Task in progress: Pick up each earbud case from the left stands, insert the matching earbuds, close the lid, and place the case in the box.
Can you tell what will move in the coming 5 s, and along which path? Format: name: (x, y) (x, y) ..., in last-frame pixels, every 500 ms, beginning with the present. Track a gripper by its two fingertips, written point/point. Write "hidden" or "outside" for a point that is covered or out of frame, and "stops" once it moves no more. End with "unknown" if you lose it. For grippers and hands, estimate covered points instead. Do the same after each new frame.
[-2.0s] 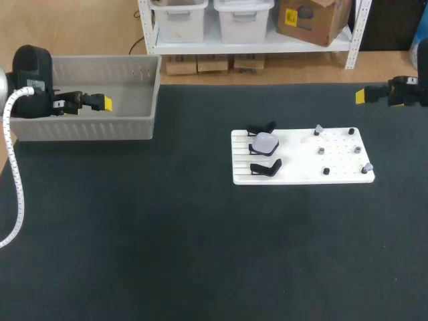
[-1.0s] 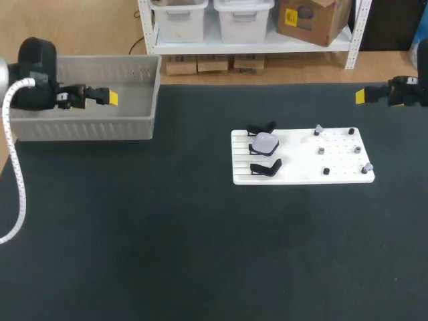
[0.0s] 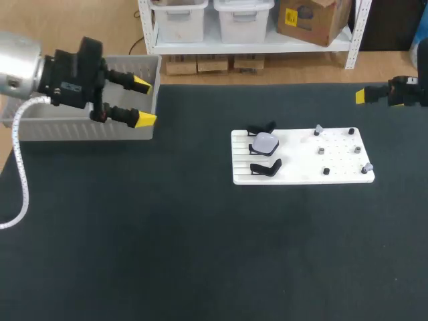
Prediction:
robot's left gripper: (147, 90)/(152, 118) (158, 89)/(157, 116) (169, 94)/(166, 124) (201, 101)/(197, 130) (216, 118)/(213, 138) (224, 126)/(222, 151) (236, 129)/(234, 149) (243, 134)/(241, 150) (250, 138)/(249, 152) (254, 137)/(253, 150) (258, 137)/(257, 149)

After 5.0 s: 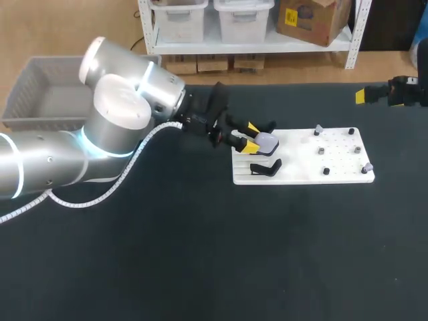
lavender earbud case: (265, 143) (265, 143) (265, 143) (263, 137) (257, 121) (254, 114) (258, 118) (258, 121) stops
robot's left gripper: (258, 137)/(257, 149) (259, 139)/(258, 151) (261, 140)/(261, 151) (262, 142)/(262, 149) (255, 118)/(255, 125) (254, 113)/(253, 121) (258, 120)/(256, 129) stops
robot's right gripper: (358, 100)/(389, 102) (358, 100)/(389, 102) (358, 100)/(389, 102) (358, 100)/(389, 102) (358, 100)/(389, 102) (358, 100)/(389, 102) (358, 100)/(389, 102) (359, 96)/(389, 98) (327, 123)/(355, 115) (277, 144)/(307, 134) (259, 139)/(290, 131)

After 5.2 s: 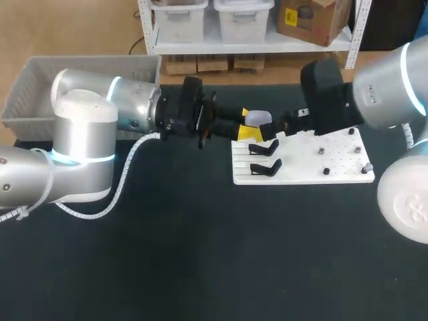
robot's right gripper: (258, 137)/(289, 130) (259, 134)/(290, 129) (260, 126)/(292, 122) (268, 109)/(301, 104) (294, 123)/(327, 109) (339, 154)/(377, 135) (345, 163)/(383, 142) (343, 163)/(382, 143) (345, 174)/(382, 156) (354, 173)/(377, 163) (361, 173)/(376, 166)

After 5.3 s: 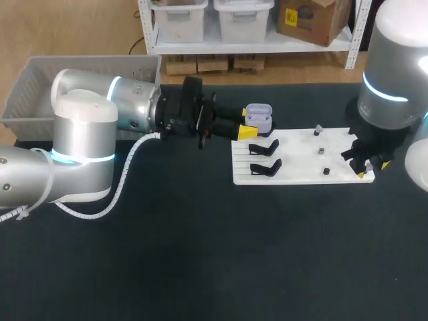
lavender earbud case: (258, 118) (258, 118) (258, 118) (258, 118) (258, 118) (258, 118) (264, 122) (268, 124) stops
lavender earbud: (368, 167) (368, 167) (369, 167) (372, 151) (372, 146) (351, 145) (330, 136) (326, 131) (318, 128) (301, 124) (286, 120)
robot's left gripper: (259, 122)/(257, 130) (259, 122)/(257, 130) (259, 122)/(257, 130) (259, 122)/(257, 130) (259, 122)/(257, 130) (258, 122)/(257, 130) (264, 126)/(262, 134) (269, 127)/(268, 136) stops
robot's right gripper: (361, 174)/(378, 167) (363, 173)/(376, 168) (366, 169)/(373, 166) (366, 157)/(374, 154) (368, 150)/(376, 147) (345, 151)/(354, 149) (327, 140)/(336, 139) (325, 135)/(334, 135) (309, 135)/(318, 135) (285, 124)/(294, 126) (285, 123)/(294, 125)

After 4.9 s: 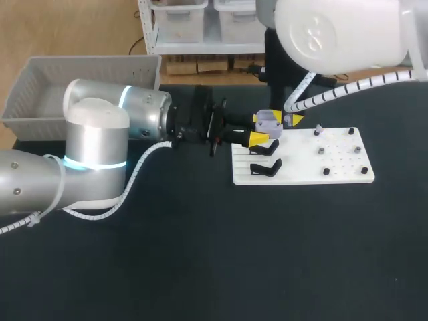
lavender earbud: (288, 120) (281, 122) (276, 120) (273, 118) (274, 120) (274, 121) stops
robot's right gripper: (286, 122)/(294, 124) (281, 124)/(289, 127) (276, 123)/(283, 126) (273, 120)/(280, 123) (272, 118)/(278, 121) (274, 120)/(280, 123) (266, 119)/(283, 127) (273, 108)/(317, 121) (318, 101)/(361, 121) (322, 106)/(362, 125) (317, 104)/(356, 121)

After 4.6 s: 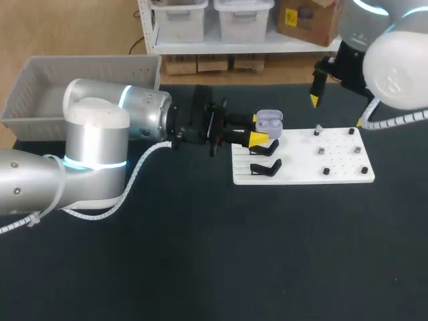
lavender earbud: (319, 129) (319, 129) (319, 129) (319, 129) (319, 129) (319, 129) (319, 129) (319, 129) (324, 117) (329, 96) (326, 86)
robot's right gripper: (319, 107)/(358, 125) (317, 104)/(356, 121) (313, 102)/(351, 116) (309, 119)/(347, 127) (312, 124)/(329, 127) (313, 129)/(329, 131) (313, 130)/(327, 132) (317, 131)/(323, 132) (319, 120)/(326, 121) (326, 95)/(333, 95) (320, 86)/(326, 83)

